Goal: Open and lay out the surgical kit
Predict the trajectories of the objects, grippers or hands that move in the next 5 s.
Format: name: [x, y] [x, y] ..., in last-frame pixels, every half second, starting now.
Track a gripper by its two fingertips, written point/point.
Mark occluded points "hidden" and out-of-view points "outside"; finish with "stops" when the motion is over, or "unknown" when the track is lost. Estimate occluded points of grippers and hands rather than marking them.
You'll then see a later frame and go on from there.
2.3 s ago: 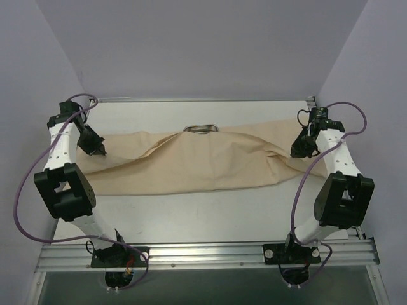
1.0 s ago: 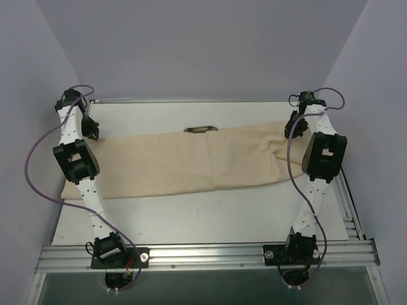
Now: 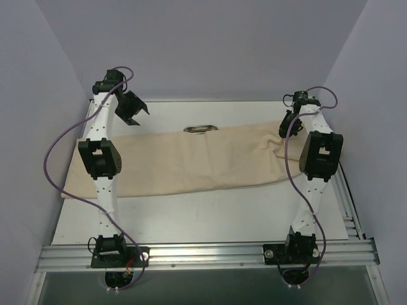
beige cloth wrap: [192, 161] [192, 161] [192, 161] [192, 161] [192, 161] [192, 161] [193, 160] [194, 161] [196, 164] [202, 172] [209, 179]
robot's left gripper: [140, 124]/[149, 114] [172, 137]/[180, 128] [172, 138]/[178, 129] [170, 138]/[174, 130] [174, 142]/[178, 135] [178, 139]/[178, 139] [173, 135]/[173, 135] [167, 151]/[167, 151] [166, 195]/[166, 195] [159, 226]/[159, 226] [156, 203]/[163, 201]
robot's right gripper: [279, 137]/[281, 138] [279, 139]/[281, 140] [278, 139]/[280, 140] [278, 139]/[280, 140] [278, 141]/[280, 142] [277, 140]/[279, 141] [279, 137]/[280, 138] [296, 141]/[298, 142] [301, 175]/[303, 177] [307, 198]/[310, 200] [297, 167]/[312, 177]

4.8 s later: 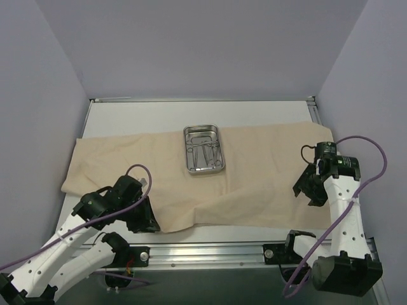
beige cloth wrap: [206, 177] [212, 180] [212, 180] [212, 179] [217, 165] [215, 152] stops
steel instrument tray: [203, 149] [203, 149] [203, 149] [203, 149] [206, 137] [203, 125] stops
ring-handled steel forceps: [200, 146] [200, 146] [200, 146] [200, 146] [203, 132] [200, 122] stops
robot's left gripper: [155, 229]/[160, 228] [168, 154]/[168, 154] [167, 153]/[167, 153] [162, 156]/[162, 156] [172, 136]/[172, 136] [159, 128]/[159, 128] [149, 123]/[149, 123] [144, 121]/[145, 119] [132, 112]/[136, 109] [131, 130]/[138, 127] [127, 135]/[134, 133]
robot's right gripper: [297, 195]/[310, 204] [285, 139]/[289, 142] [267, 135]/[268, 137] [260, 149]/[262, 150] [256, 138]/[258, 139] [254, 120]/[255, 121] [254, 120]/[256, 121] [257, 121]/[260, 123] [257, 118]/[265, 124] [253, 123]/[264, 128] [257, 133]/[268, 139]

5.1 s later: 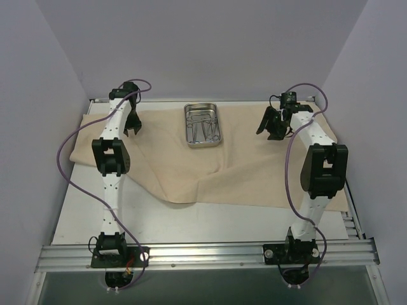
beige cloth wrap: [215, 153] [215, 153] [215, 153] [215, 153] [212, 157] [202, 165] [200, 166] [201, 167] [203, 169] stops
robot's left gripper: [127, 136]/[135, 134] [126, 139]/[133, 137] [129, 140]/[130, 139] [125, 138]/[125, 138] [93, 167]/[93, 167] [87, 185]/[94, 179] [130, 130]/[130, 130] [136, 138]/[136, 138] [130, 135]/[131, 134] [126, 129]/[128, 128] [121, 138]/[122, 137]
robot's right gripper: [258, 133]/[269, 138] [262, 133]/[273, 139] [262, 134]/[273, 140] [261, 134]/[272, 139] [232, 142]/[244, 145] [235, 150]/[247, 153] [272, 157]/[279, 160] [276, 188]/[278, 189] [275, 187]/[278, 189] [286, 149]/[288, 150] [298, 145]/[300, 146]

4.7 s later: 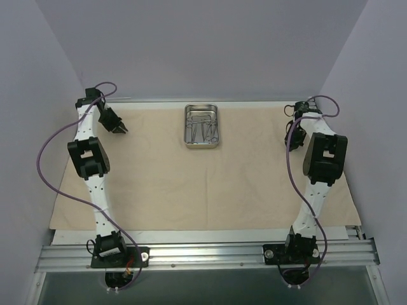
robot's left gripper: [125, 132]/[127, 130] [115, 138]/[117, 136] [121, 140]/[123, 138] [118, 141]/[120, 139] [116, 141]/[118, 139] [117, 141]/[120, 139] [117, 141]/[120, 139] [122, 146]/[125, 143] [134, 163]/[137, 161] [131, 155]/[133, 153] [126, 130]/[137, 122]
robot's right gripper: [289, 150]/[291, 151] [296, 142]/[298, 143] [264, 146]/[266, 147] [253, 154]/[256, 155] [261, 144]/[264, 145] [283, 157]/[286, 158] [285, 158]/[287, 159] [280, 146]/[283, 147] [252, 174]/[254, 175] [260, 164]/[262, 165] [266, 109]/[273, 114]

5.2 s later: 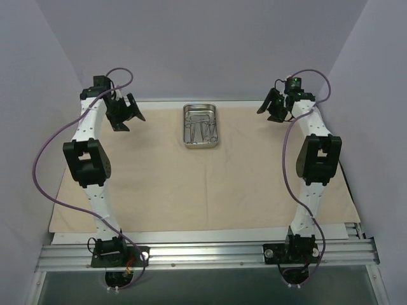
steel instrument tray: [200, 126] [200, 126] [200, 126] [200, 126] [201, 126] [200, 127] [200, 126] [181, 139] [154, 175] [149, 180] [145, 185]
ring-handled steel forceps: [198, 123] [198, 123] [198, 123] [198, 123] [198, 123] [196, 123] [196, 122] [177, 134] [146, 171] [142, 176] [137, 181]
robot's left gripper: [130, 130]/[144, 120] [130, 137]/[146, 128] [116, 142]/[135, 135] [104, 150]/[122, 139] [110, 153]/[126, 141] [110, 151]/[127, 140] [110, 152]/[127, 141] [109, 152]/[126, 141] [108, 152]/[124, 141] [109, 163]/[127, 152] [114, 174]/[131, 164]
robot's right gripper: [257, 113]/[268, 119] [243, 109]/[260, 116] [223, 119]/[236, 122] [216, 125]/[227, 127] [213, 127]/[222, 128] [213, 130]/[216, 131] [213, 129]/[216, 130] [200, 135]/[203, 135] [170, 168]/[172, 166] [167, 169]/[170, 168] [160, 177]/[162, 175]

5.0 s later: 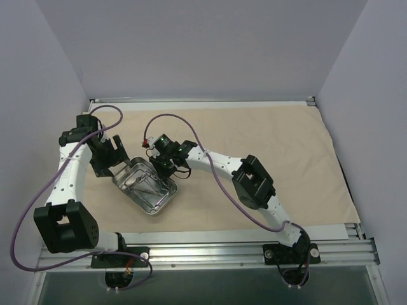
ring-handled steel forceps: [137, 181] [137, 183] [137, 183] [137, 184] [137, 183] [137, 183] [136, 187] [132, 171] [156, 165] [173, 159] [186, 150]
robot's left gripper: [114, 174]/[131, 164] [119, 175]/[132, 168] [128, 175]/[140, 172] [131, 174]/[143, 174] [137, 174]/[143, 175] [138, 177]/[143, 177] [140, 178]/[140, 178] [132, 161]/[132, 161] [152, 152]/[152, 152] [172, 153]/[172, 153] [168, 147]/[177, 144]
robot's right gripper: [160, 177]/[162, 175] [158, 180]/[162, 177] [154, 158]/[164, 153] [204, 135]/[216, 132] [216, 135]/[228, 134] [221, 134]/[233, 133] [223, 133]/[235, 132] [221, 135]/[233, 134] [186, 153]/[199, 149] [169, 166]/[179, 161] [174, 161]/[176, 160]

